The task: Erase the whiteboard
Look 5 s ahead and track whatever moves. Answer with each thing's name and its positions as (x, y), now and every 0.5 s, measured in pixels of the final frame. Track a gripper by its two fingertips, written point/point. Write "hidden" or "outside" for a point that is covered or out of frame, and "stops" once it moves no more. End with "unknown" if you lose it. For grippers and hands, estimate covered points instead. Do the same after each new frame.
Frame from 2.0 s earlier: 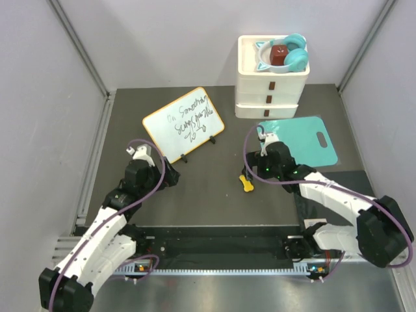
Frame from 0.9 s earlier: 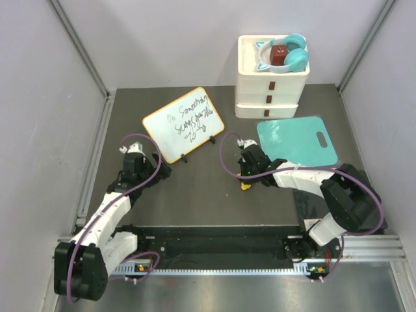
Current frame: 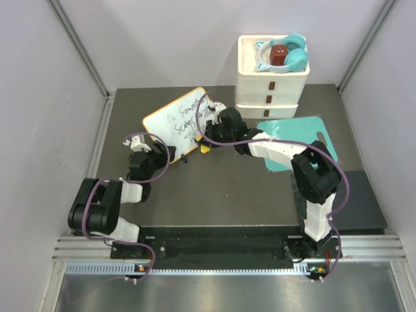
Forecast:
yellow bone-shaped eraser: (202, 144) (202, 124) (203, 127) (205, 130) (206, 129) (206, 127) (196, 126) (178, 135) (202, 123) (190, 132) (179, 144)
robot's left gripper: (161, 153)/(174, 147) (172, 160)/(176, 158) (173, 160)/(180, 156) (169, 158)/(176, 154) (178, 150)/(178, 150) (177, 158)/(177, 157) stops
robot's right gripper: (201, 140)/(202, 140) (201, 120)/(202, 120) (202, 124)/(202, 124) (203, 127)/(204, 127) (204, 125)/(204, 125) (205, 123)/(206, 123) (196, 120)/(197, 120) (171, 134)/(171, 134) (206, 119)/(207, 119) (182, 134)/(183, 134) (177, 143)/(178, 143)

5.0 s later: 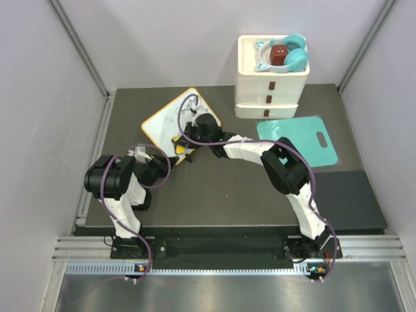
yellow bone-shaped eraser: (178, 145) (204, 128) (197, 129) (183, 135) (188, 144) (196, 141) (196, 129) (186, 120) (194, 114) (201, 108) (202, 110)
robot's left gripper: (177, 159)/(177, 158) (177, 158)/(178, 157) (177, 158)/(178, 158) (177, 159)/(178, 159) (178, 159)/(178, 159) (178, 159)/(179, 159) (179, 160)/(179, 159) (180, 160)/(181, 160) (181, 160)/(182, 160) (182, 160)/(183, 159) (185, 162)/(186, 162)
robot's right gripper: (179, 141)/(180, 141) (204, 125)/(204, 125) (195, 127)/(196, 127) (181, 132)/(182, 132) (188, 141)/(189, 141) (197, 137)/(197, 137) (200, 125)/(201, 125) (172, 118)/(173, 118) (166, 120)/(166, 120) (202, 105)/(203, 105) (200, 108)/(201, 108)

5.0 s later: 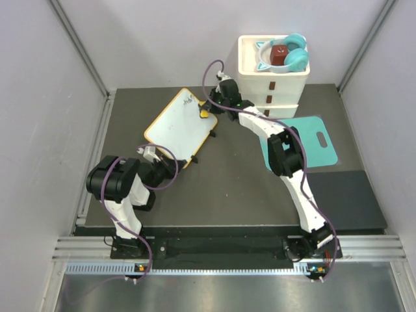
yellow bone-shaped eraser: (203, 110) (183, 115) (200, 121) (199, 122) (182, 105) (197, 98) (195, 95) (187, 92) (196, 91) (196, 90) (191, 93)
robot's right gripper: (202, 107)/(202, 108) (181, 113)/(182, 113) (204, 124)/(205, 124) (197, 117)/(198, 117) (178, 101)/(178, 101) (200, 95)/(201, 95) (193, 93)/(193, 93) (184, 88)/(185, 88) (198, 88)/(198, 88) (195, 86)/(195, 86) (188, 86)/(188, 86)

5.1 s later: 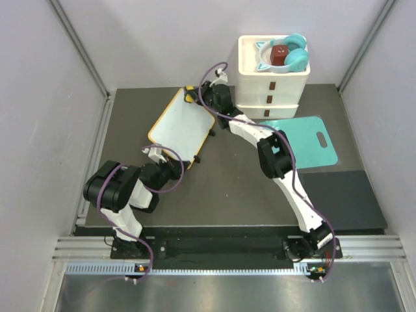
yellow bone-shaped eraser: (189, 94) (172, 113) (170, 131) (176, 115) (194, 95) (192, 103) (167, 125) (173, 132) (187, 133) (202, 135) (202, 127)
robot's right gripper: (188, 91)/(188, 92) (169, 111)/(170, 111) (168, 130)/(169, 130) (176, 109)/(176, 109) (192, 90)/(193, 90) (193, 100)/(193, 100) (164, 127)/(164, 127) (168, 131)/(169, 131) (191, 131)/(191, 131) (206, 133)/(206, 134) (200, 121)/(200, 121)

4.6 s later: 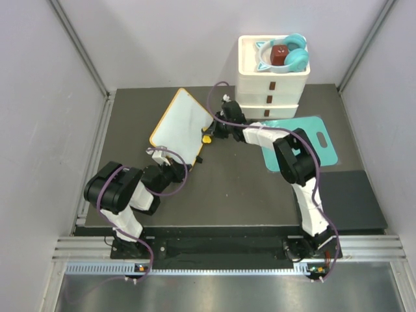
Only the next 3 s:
yellow bone-shaped eraser: (206, 135) (201, 124) (210, 138) (224, 162) stops
robot's left gripper: (190, 166)/(191, 166) (191, 165)/(192, 165) (191, 166)/(193, 166) (192, 169)/(195, 169) (193, 175)/(199, 175) (184, 178)/(197, 179) (172, 177)/(189, 172)
robot's right gripper: (206, 133)/(206, 133) (198, 118)/(198, 118) (212, 143)/(213, 143) (223, 162)/(225, 163) (215, 160)/(225, 161) (220, 161)/(237, 163) (245, 157)/(266, 159)

